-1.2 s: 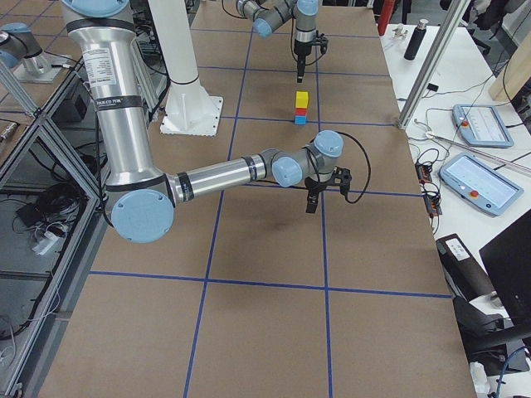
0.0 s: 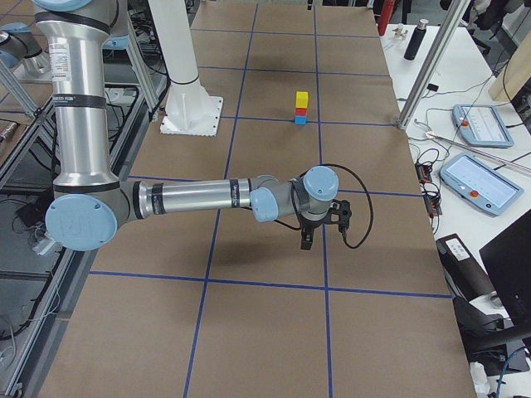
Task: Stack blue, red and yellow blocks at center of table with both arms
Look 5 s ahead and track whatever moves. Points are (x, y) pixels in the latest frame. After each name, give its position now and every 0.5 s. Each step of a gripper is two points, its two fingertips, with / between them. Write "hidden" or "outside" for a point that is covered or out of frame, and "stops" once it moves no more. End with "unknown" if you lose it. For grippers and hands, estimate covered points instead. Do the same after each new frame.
robot's left gripper: (312, 5)/(310, 12) outside/(305, 5) outside/(303, 4) outside/(303, 4) outside/(303, 4) outside/(303, 5) outside/(303, 4) outside/(303, 3) outside/(299, 1) stops

